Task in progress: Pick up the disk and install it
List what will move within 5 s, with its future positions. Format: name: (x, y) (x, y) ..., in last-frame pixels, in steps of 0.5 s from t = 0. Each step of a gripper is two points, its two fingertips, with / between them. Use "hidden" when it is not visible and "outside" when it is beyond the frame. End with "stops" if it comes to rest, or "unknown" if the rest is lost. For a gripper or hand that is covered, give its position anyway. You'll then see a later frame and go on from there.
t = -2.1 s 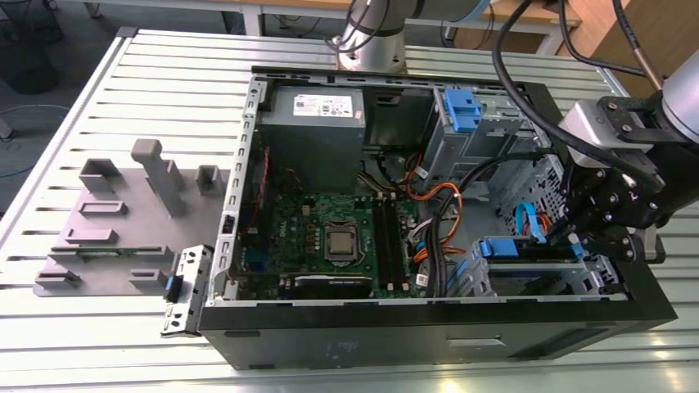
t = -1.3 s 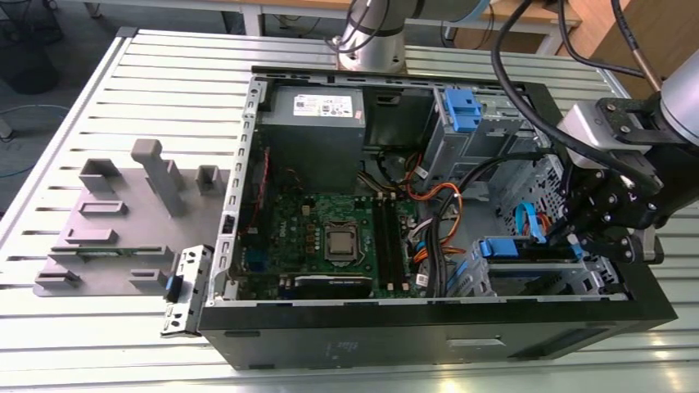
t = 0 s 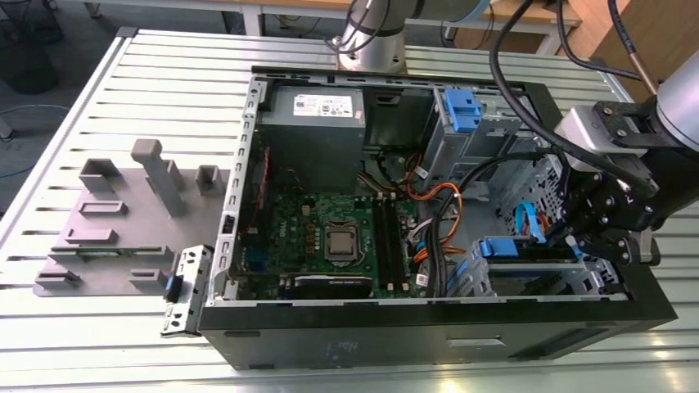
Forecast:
black robot gripper: (545, 237)/(548, 245) (544, 235)/(550, 247) (544, 232)/(552, 249) (543, 230)/(553, 251) (543, 228)/(555, 252) (546, 224)/(557, 249) (550, 220)/(562, 244) stops

